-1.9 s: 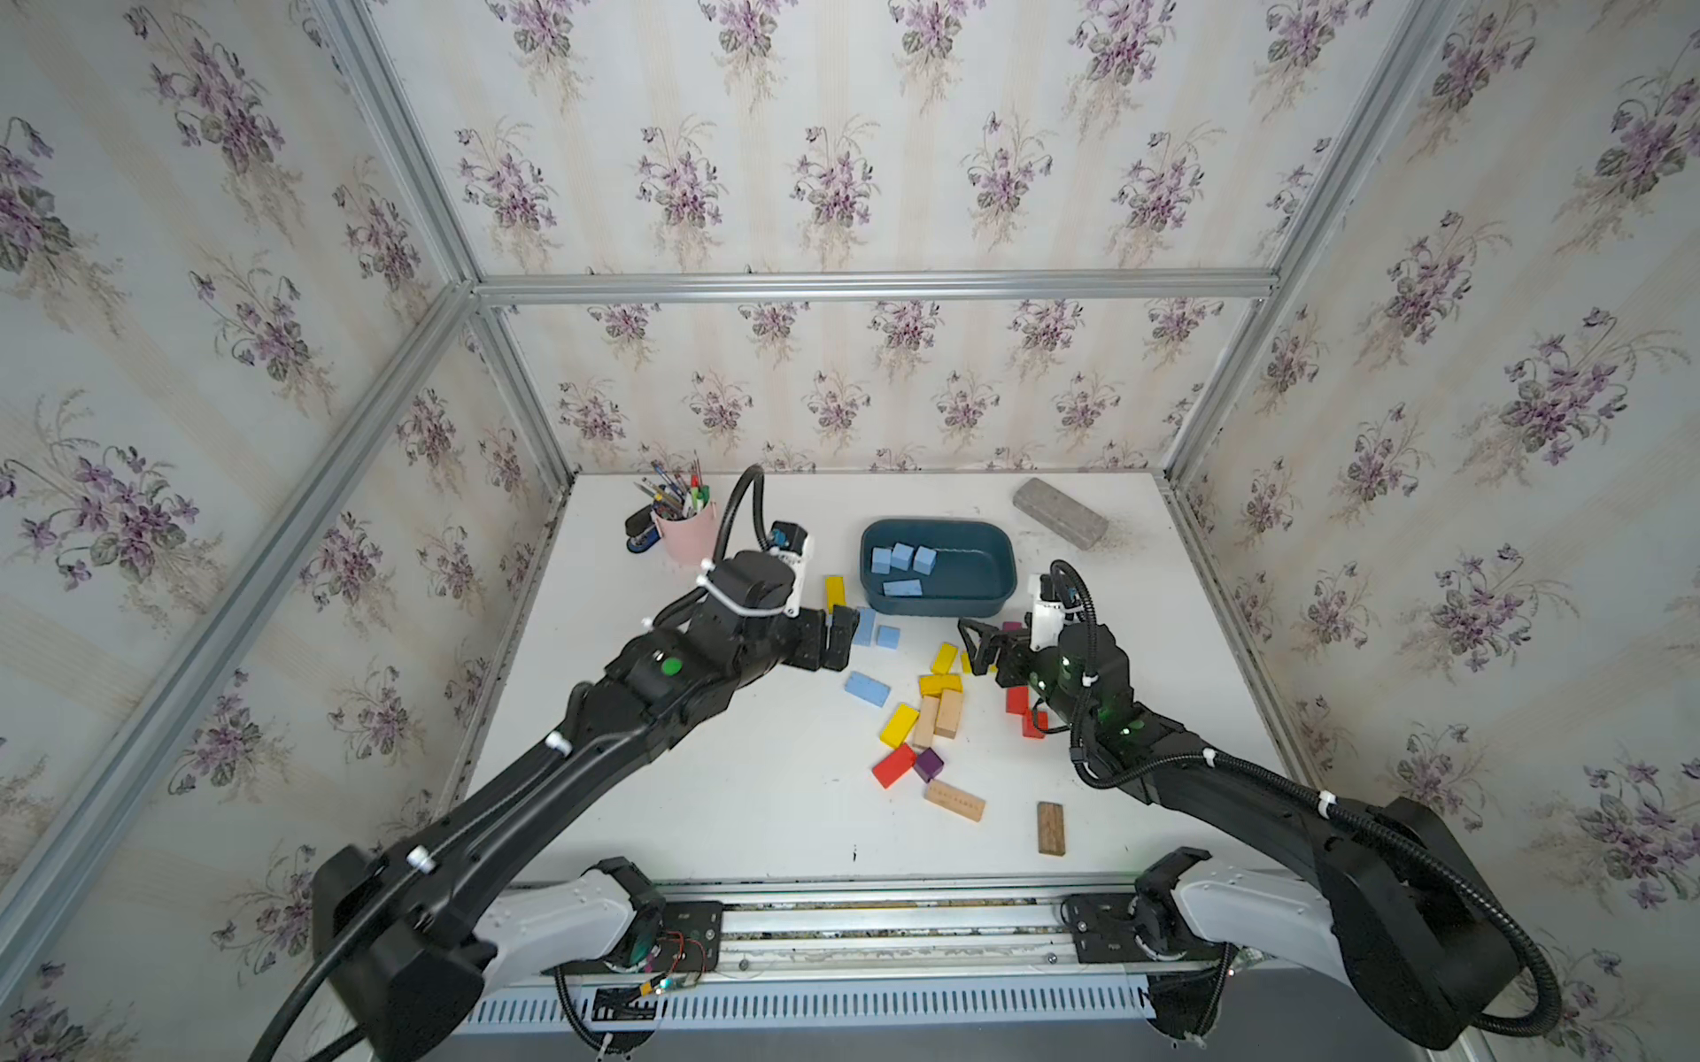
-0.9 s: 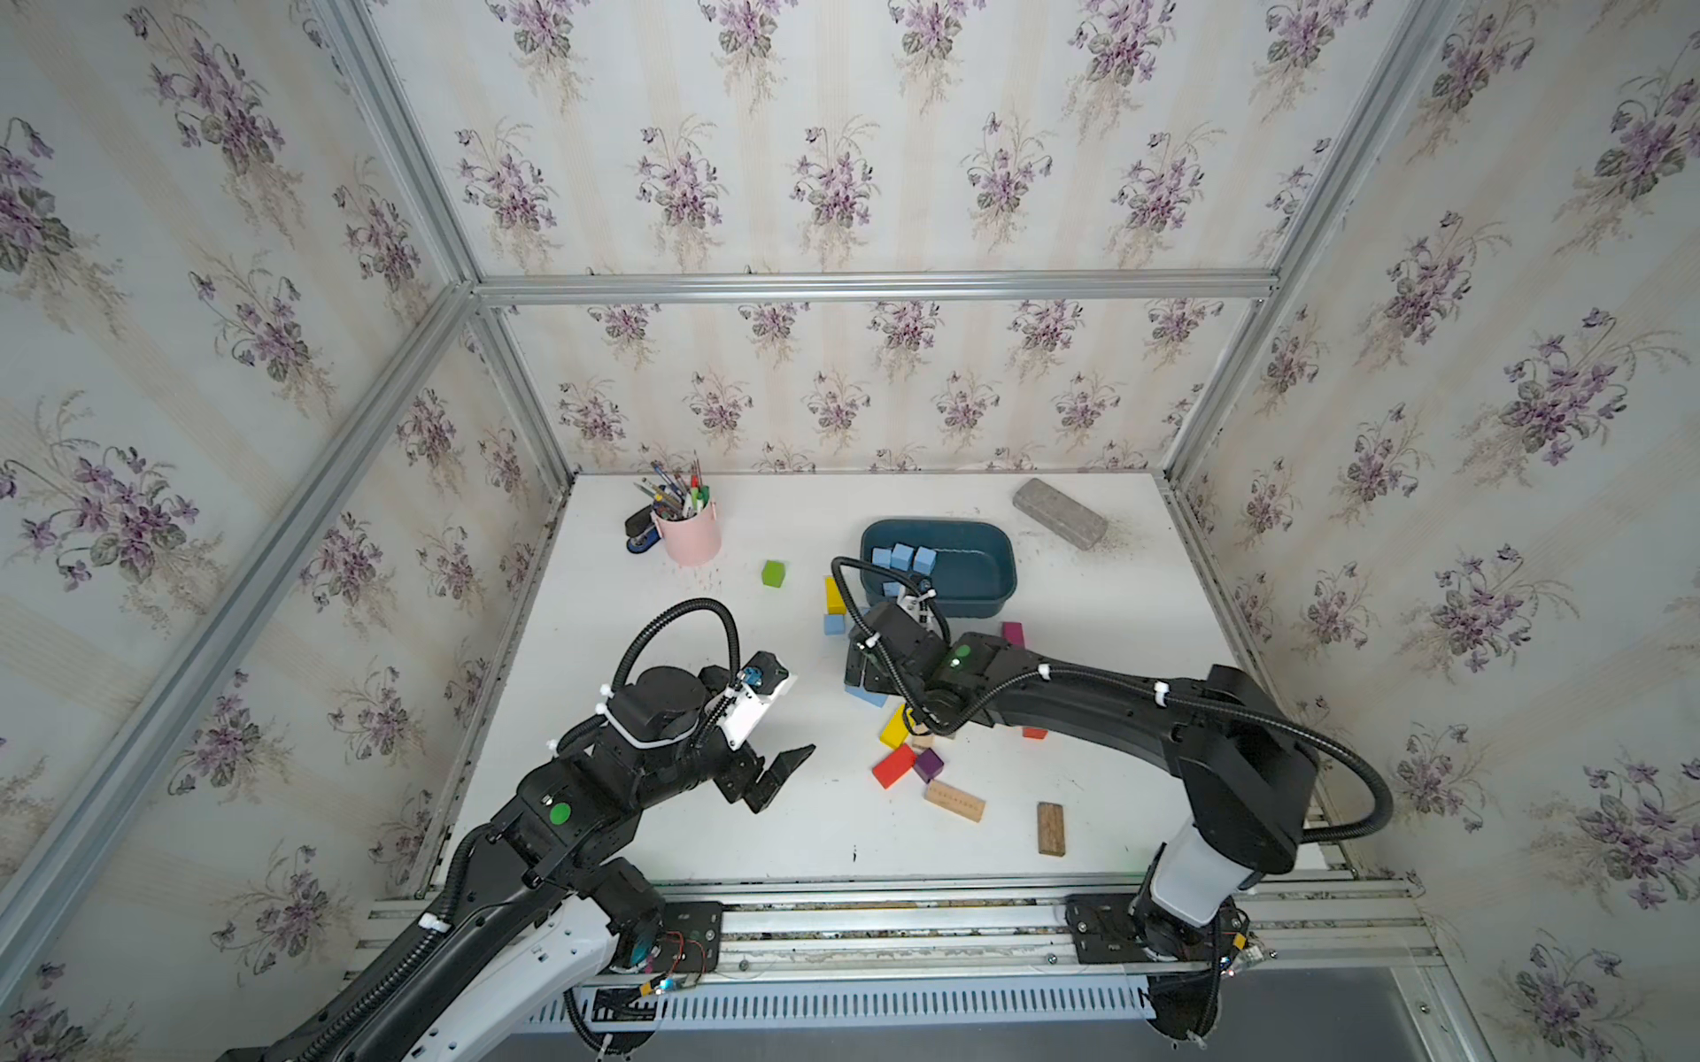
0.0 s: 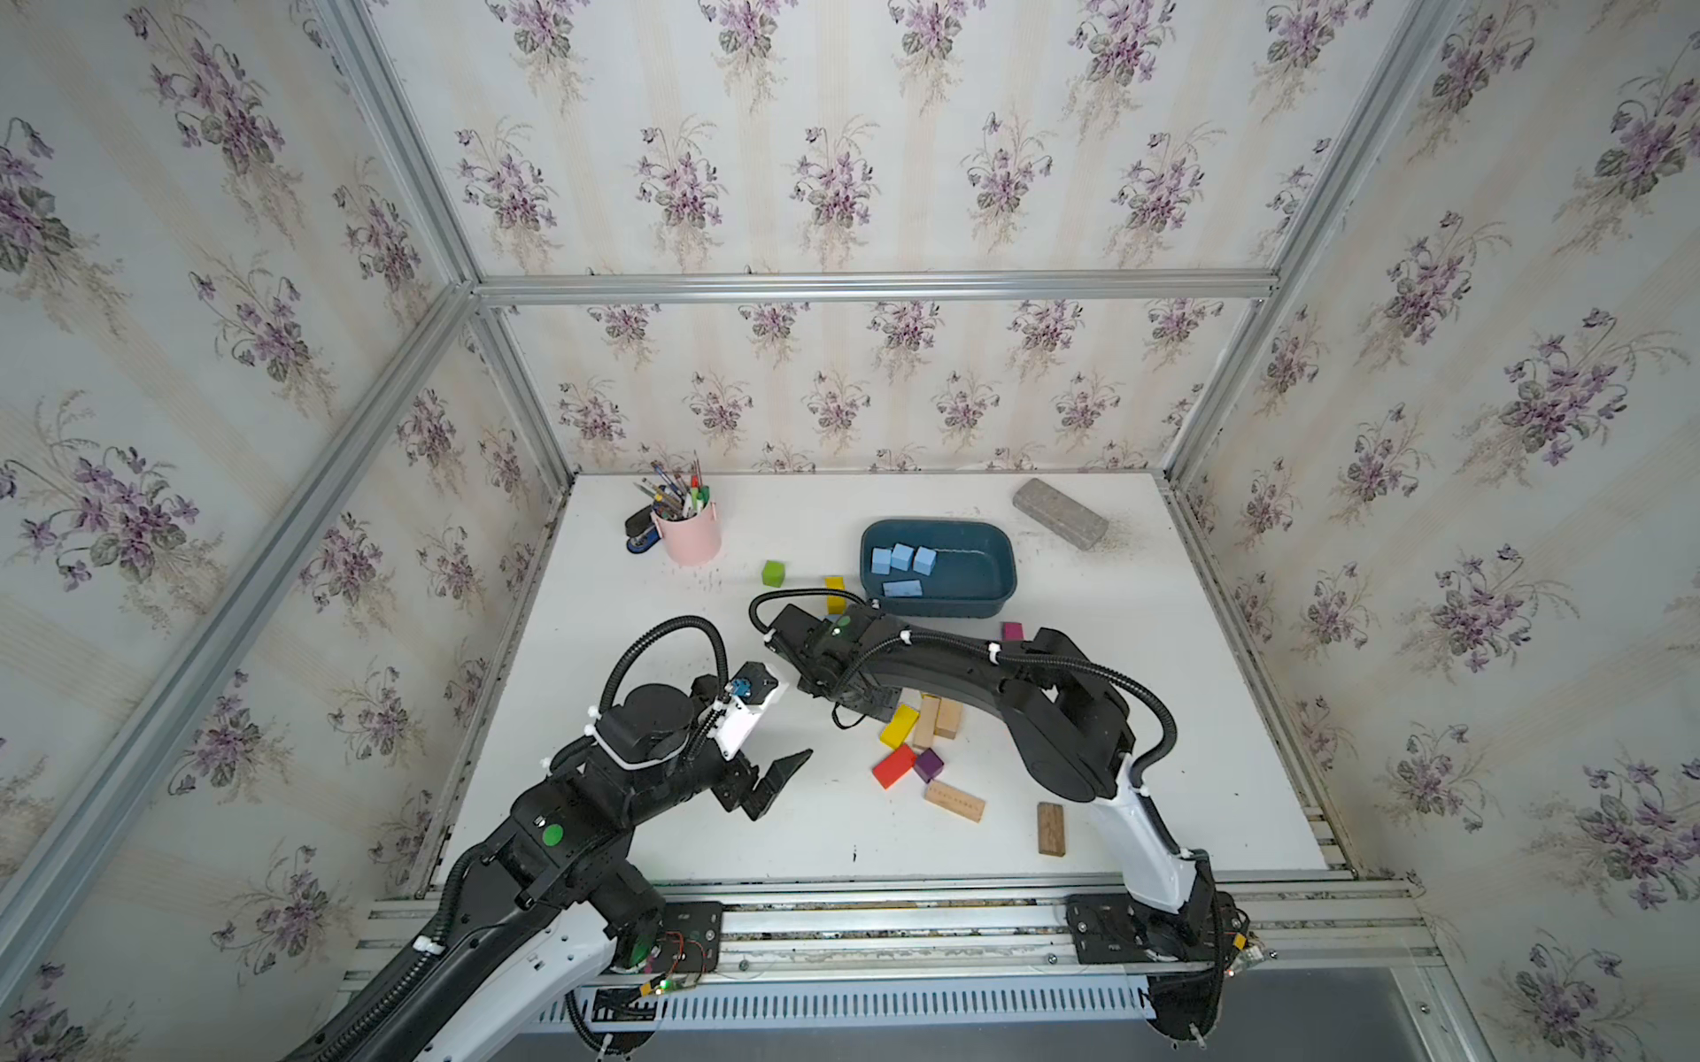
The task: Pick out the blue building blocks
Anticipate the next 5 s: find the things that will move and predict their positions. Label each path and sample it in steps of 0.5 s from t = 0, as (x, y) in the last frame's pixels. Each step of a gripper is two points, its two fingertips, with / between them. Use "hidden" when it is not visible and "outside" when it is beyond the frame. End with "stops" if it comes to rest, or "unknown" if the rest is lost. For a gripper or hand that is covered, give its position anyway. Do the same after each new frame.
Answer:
robot's left gripper: (759, 691)/(810, 752) (761, 692)/(810, 753) (760, 692)/(810, 752) (756, 690)/(808, 749) (752, 688)/(805, 747) (749, 685)/(803, 743) (749, 686)/(804, 743) (749, 686)/(803, 743) (749, 686)/(804, 743) (746, 685)/(803, 739) (769, 656)/(835, 682)
robot's right gripper: (827, 678)/(884, 699) (833, 678)/(890, 700) (850, 683)/(886, 700) (851, 684)/(881, 698) (852, 632)/(884, 645) (903, 563)/(936, 574) (934, 555)/(966, 561) (958, 556)/(989, 558) (951, 551)/(990, 554) (940, 540)/(998, 545) (945, 581)/(1005, 578)

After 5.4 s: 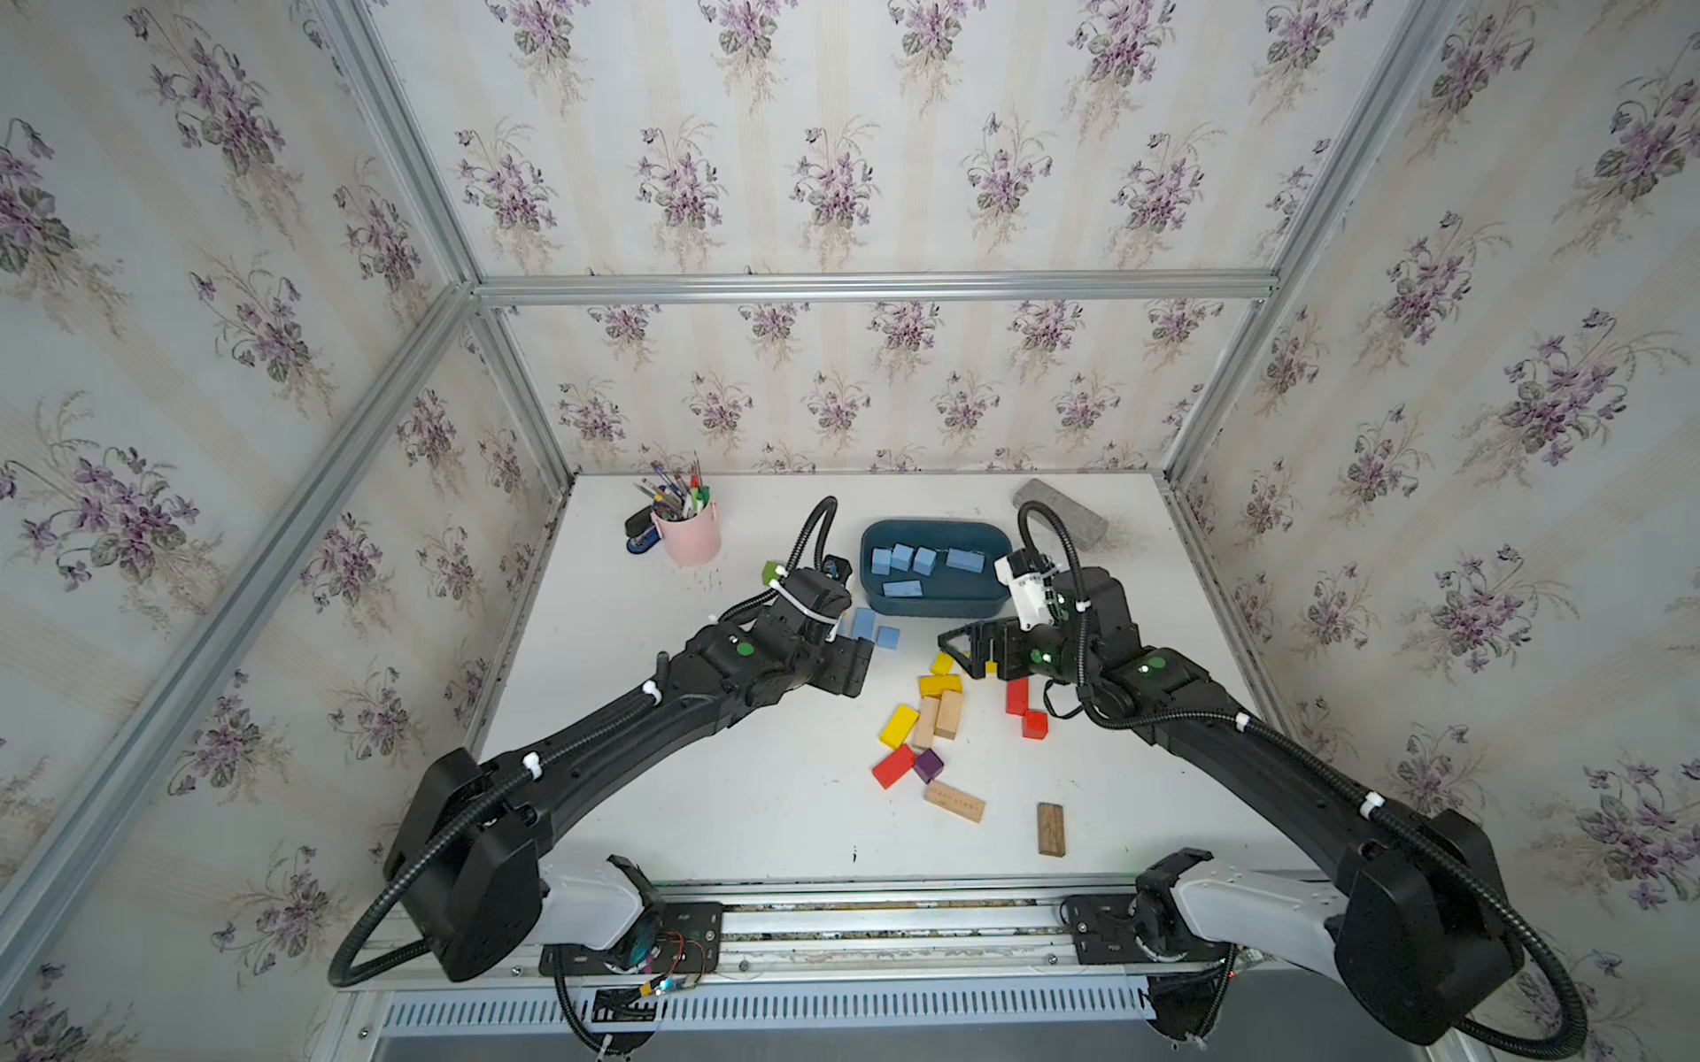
long light blue block: (863, 627) hidden hidden hidden hidden (871, 597) (914, 578) hidden hidden hidden hidden
robot's left gripper: (807, 636)/(864, 656) (839, 627)/(890, 645) (845, 626)/(877, 635) (850, 630)/(875, 637) (856, 632)/(869, 635) (846, 618)/(863, 625) (896, 581)/(906, 598) (943, 559)/(947, 576) (958, 558)/(961, 574) (960, 571)/(965, 590) (963, 541)/(975, 577)
robot's right gripper: (944, 639)/(996, 628) (935, 679)/(980, 649) (938, 681)/(983, 652) (938, 685)/(981, 655) (938, 685)/(981, 656) (935, 669)/(983, 646) (947, 669)/(998, 650) (958, 680)/(1005, 651) (967, 694)/(1014, 659) stops

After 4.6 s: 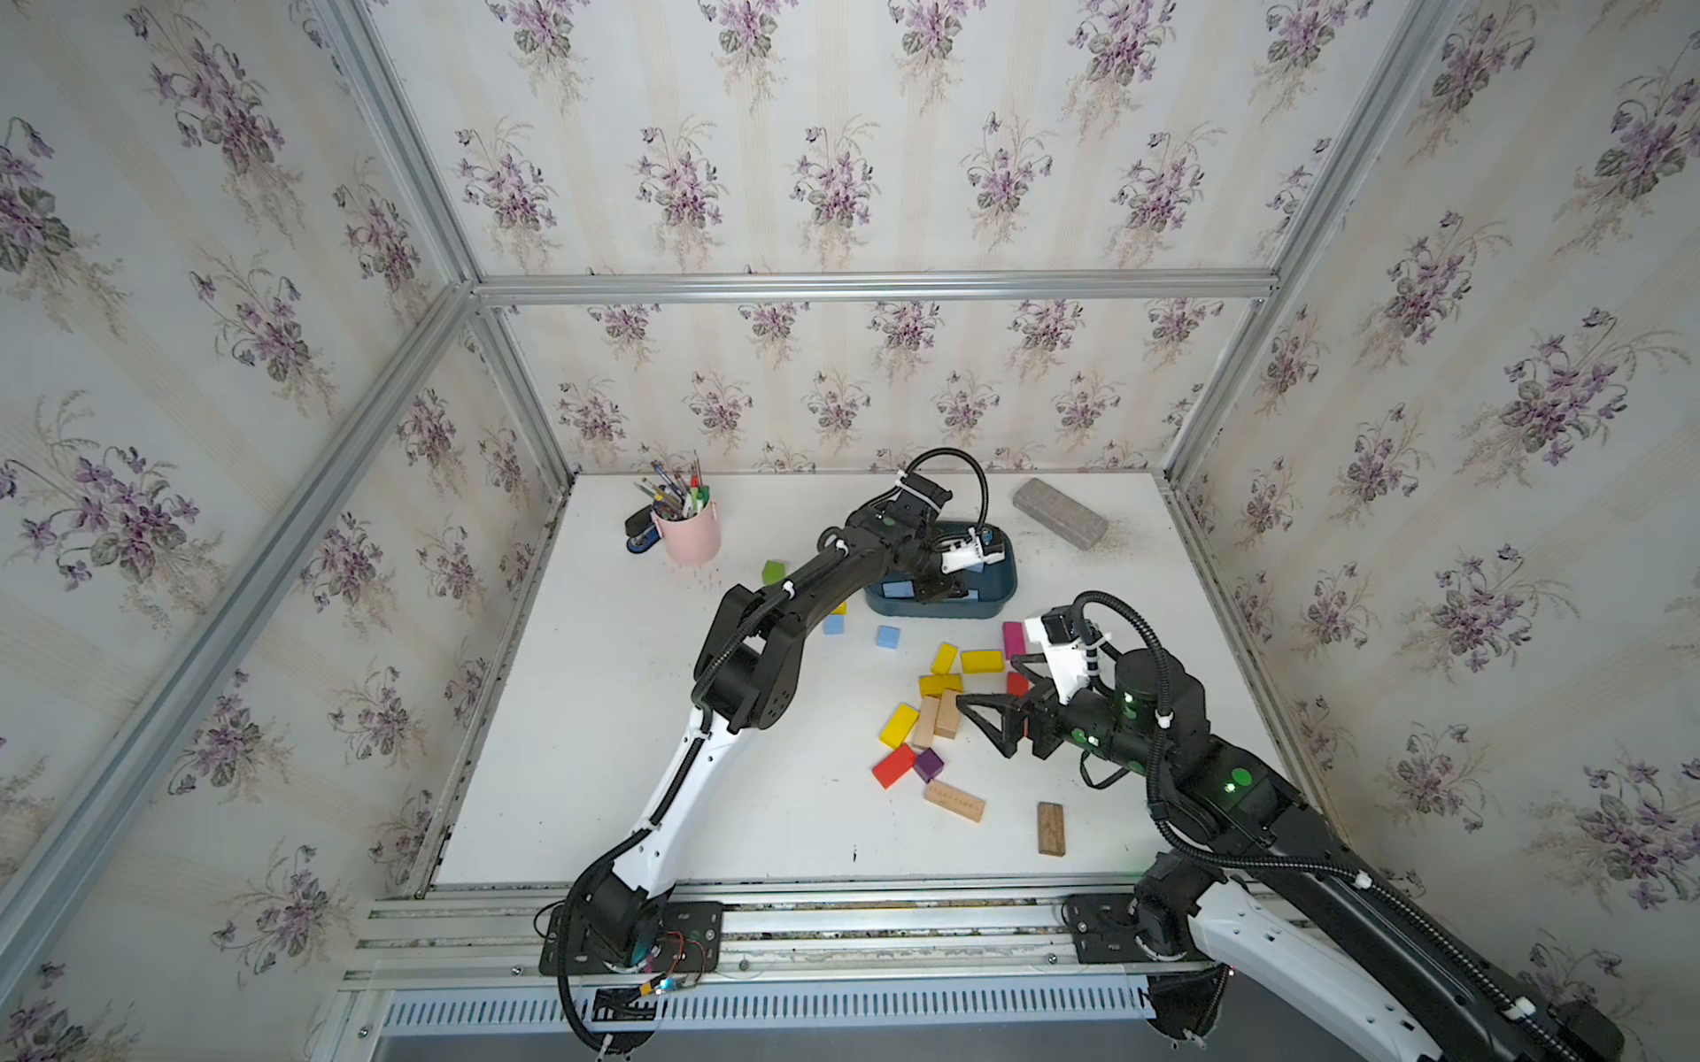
robot's left gripper: (962, 574)/(966, 594) (960, 517)/(977, 557) (875, 523)/(923, 571) (803, 580)/(864, 610) (796, 602)/(859, 614) (804, 620)/(860, 623) (814, 627)/(850, 629) (819, 621)/(842, 621) (819, 619)/(837, 619) (850, 583)/(869, 582) (907, 577)/(925, 576)

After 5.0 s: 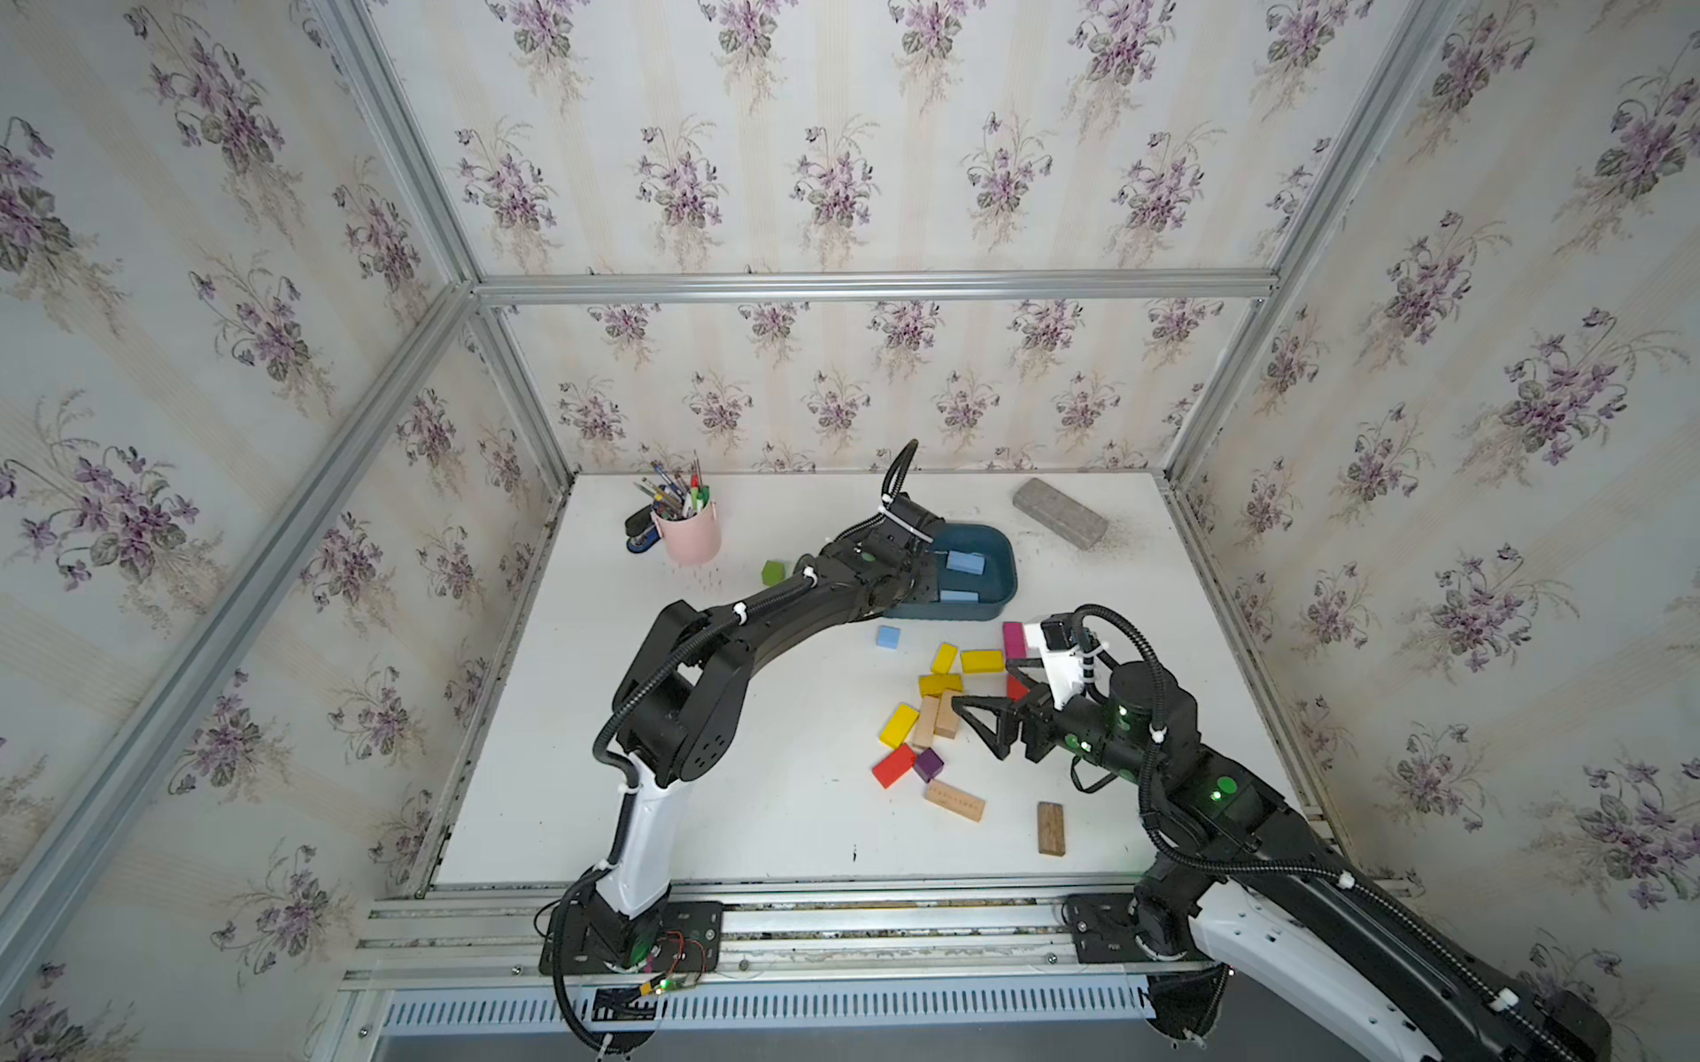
robot's left gripper: (907, 577)/(925, 576) (920, 591)/(938, 590) (903, 579)/(952, 580) (861, 622)/(919, 627) (871, 643)/(925, 646) (875, 643)/(917, 646) (875, 641)/(902, 643) (876, 641)/(895, 642) (896, 601)/(917, 600) (932, 575)/(952, 575) (932, 593)/(957, 592)

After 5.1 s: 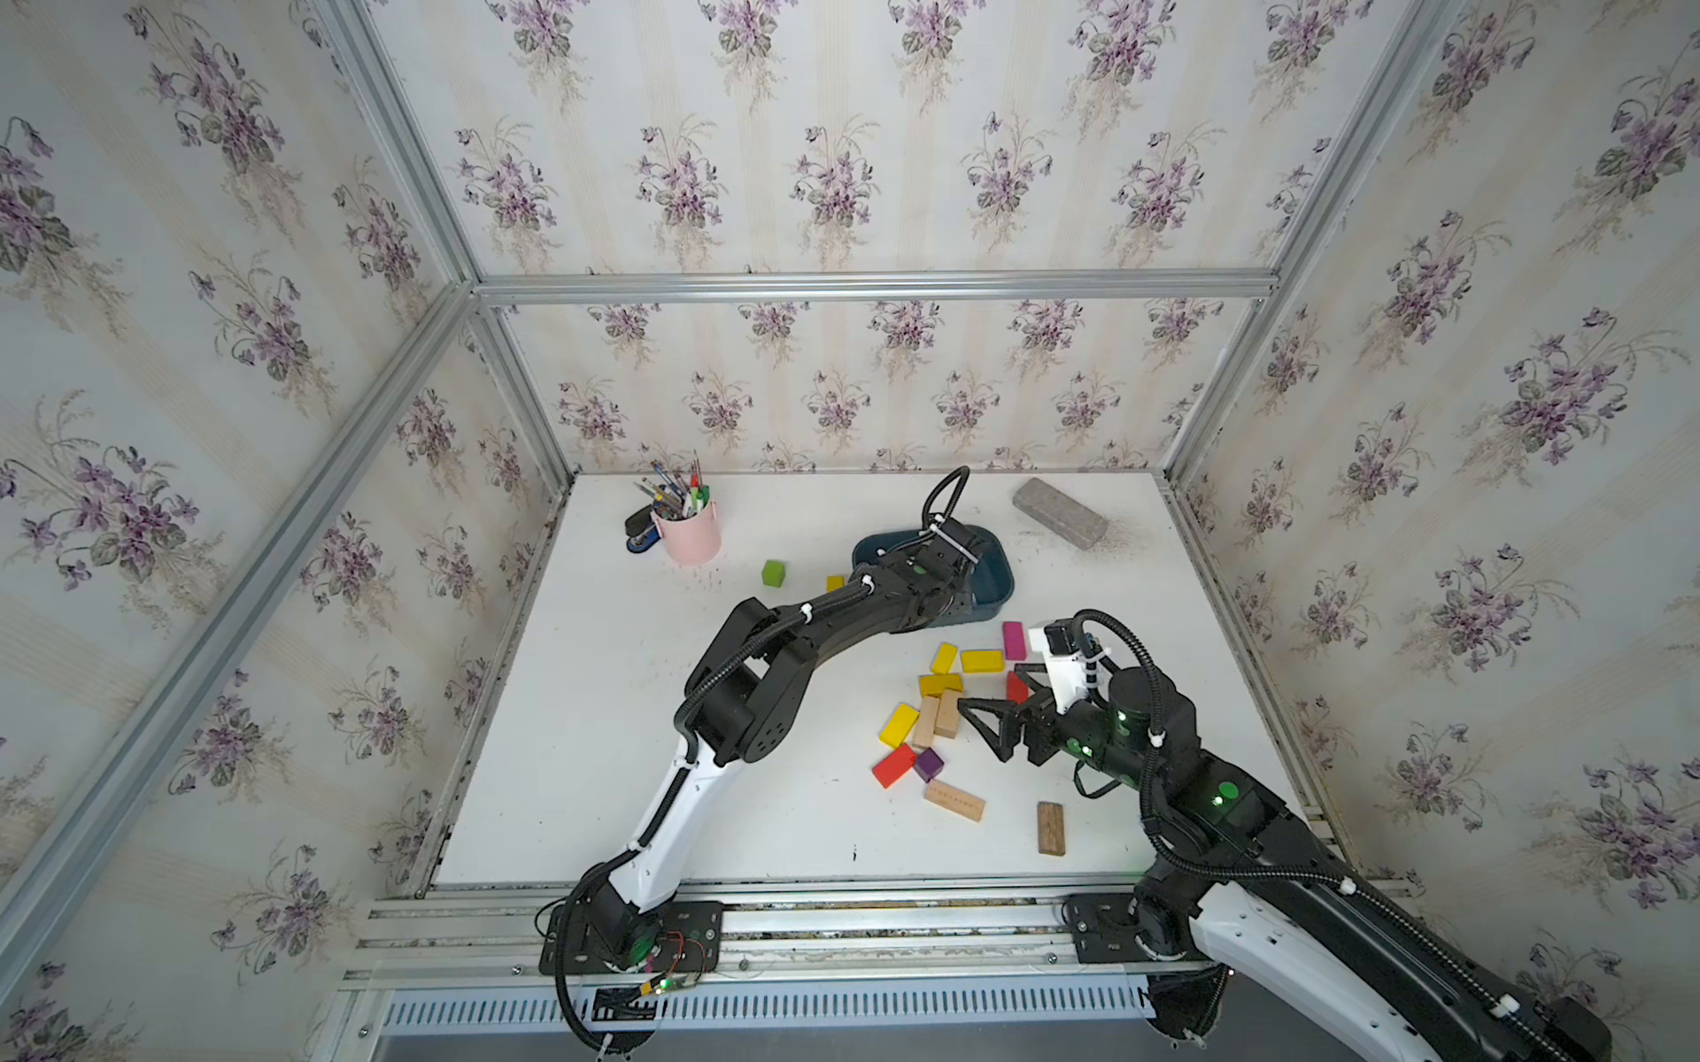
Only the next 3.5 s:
robot's left gripper: (931, 593)/(958, 592) (907, 570)/(964, 570) (785, 593)/(857, 606) (673, 631)/(745, 635) (658, 631)/(726, 633) (660, 617)/(725, 620) stops
robot's right gripper: (964, 701)/(1014, 670) (969, 696)/(1021, 668) (1005, 662)/(1072, 656) (1066, 629)/(1138, 640) (1062, 621)/(1133, 623) (1069, 609)/(1136, 613) stops

